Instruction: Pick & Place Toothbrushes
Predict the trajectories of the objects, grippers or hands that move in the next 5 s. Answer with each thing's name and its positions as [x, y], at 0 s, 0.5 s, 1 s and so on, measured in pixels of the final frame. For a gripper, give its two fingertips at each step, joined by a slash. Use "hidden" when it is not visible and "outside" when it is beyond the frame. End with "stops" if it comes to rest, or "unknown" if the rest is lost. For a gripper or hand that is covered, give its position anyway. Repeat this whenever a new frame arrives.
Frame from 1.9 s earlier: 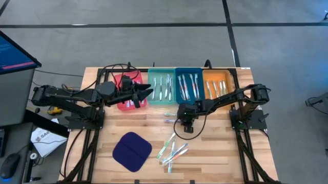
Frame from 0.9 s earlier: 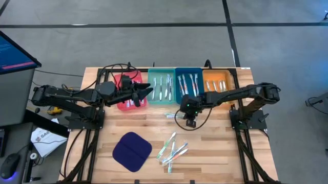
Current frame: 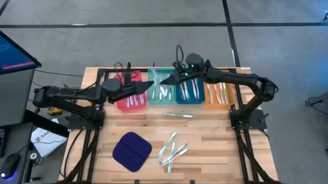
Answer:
robot's left gripper: [151, 82]/[153, 81] [154, 81]/[156, 79] [160, 77]/[160, 77] [159, 73]/[159, 73] [166, 76]/[166, 76] [166, 84]/[166, 84] [162, 85]/[162, 85] [161, 85]/[162, 84] [162, 85]/[166, 83] [162, 77]/[167, 75] [161, 70]/[164, 73]
robot's right gripper: [160, 84]/[160, 84] [157, 84]/[157, 84] [157, 81]/[157, 81] [163, 79]/[162, 81] [171, 73]/[168, 74] [170, 80]/[166, 81] [168, 84]/[164, 84] [168, 84]/[164, 84] [168, 84]/[164, 84] [168, 84]/[164, 84] [177, 81]/[168, 80]

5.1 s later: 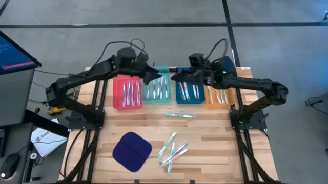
robot's left gripper: [159, 71]/[162, 75] [144, 91]/[146, 93] [142, 98]/[142, 99] [143, 98]/[143, 100] [143, 97]/[143, 99] [143, 97]/[143, 99] [143, 97]/[143, 98] [144, 98]/[144, 100] [145, 103]/[145, 104] stops
robot's right gripper: [182, 79]/[171, 78] [185, 82]/[172, 79] [171, 114]/[171, 113] [172, 106]/[175, 108] [164, 111]/[171, 112] [162, 115]/[170, 116] [171, 111]/[171, 111] [173, 115]/[173, 115] [172, 110]/[172, 110] stops

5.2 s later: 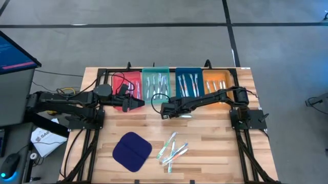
wrapped green toothbrush: [177, 116] [178, 116] [178, 116] [178, 116] [179, 119] [183, 127] [190, 132] stops
robot's right gripper: [172, 112]/[172, 112] [172, 113]/[172, 113] [172, 113]/[172, 113] [173, 115]/[173, 115] [174, 118]/[174, 118] [179, 127]/[179, 127] [185, 131]/[185, 131] [179, 128]/[179, 128] [179, 140]/[179, 140] [182, 144]/[182, 144] [176, 148]/[176, 148]

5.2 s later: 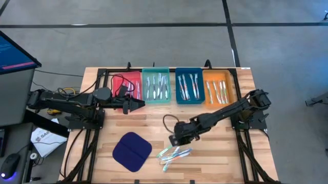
robot's left gripper: [145, 102]/[145, 104] [145, 102]/[145, 104] [145, 101]/[145, 104] [146, 100]/[147, 101] [146, 95]/[148, 95] [148, 98]/[149, 99] [144, 114]/[140, 115] [132, 119]/[126, 120] stops
robot's right gripper: [177, 146]/[177, 146] [175, 141]/[175, 141] [190, 126]/[190, 125] [194, 132]/[194, 132] [197, 134]/[196, 132] [196, 137]/[198, 138] [191, 132]/[193, 134] [188, 135]/[189, 136] [181, 136]/[183, 137] [174, 132]/[175, 133] [175, 133]/[178, 135]

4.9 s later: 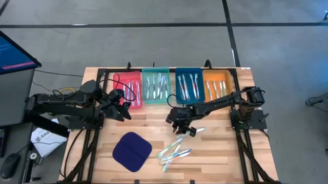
wrapped green toothbrush: [169, 148] [169, 148] [169, 148] [169, 148] [174, 150] [177, 151] stops
robot's right gripper: [173, 132]/[175, 134] [185, 134]/[193, 138] [186, 130]/[193, 134] [188, 133]/[195, 137] [190, 135]/[191, 135] [191, 136]/[192, 136] [193, 135]/[193, 135] [192, 134]/[196, 135] [188, 129]/[195, 132] [193, 134]/[194, 134] [195, 135]/[195, 135]

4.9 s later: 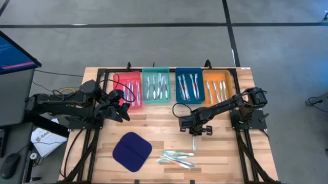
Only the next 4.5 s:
wrapped green toothbrush: [194, 138] [191, 133] [198, 110] [211, 85] [215, 88] [216, 91] stops
robot's left gripper: [129, 120]/[123, 121] [129, 120]/[123, 121] [129, 121]/[122, 122] [134, 115]/[128, 116] [144, 97]/[141, 98] [147, 92]/[145, 92] [147, 90]/[145, 90] [147, 90]/[145, 90] [146, 98]/[144, 100] [140, 123]/[135, 126]
robot's right gripper: [194, 135]/[194, 135] [189, 132]/[189, 132] [190, 106]/[190, 106] [213, 79]/[213, 79] [215, 87]/[215, 87] [215, 89]/[215, 89] [213, 89]/[213, 89] [210, 90]/[216, 89] [206, 75]/[212, 75] [198, 90]/[201, 91]

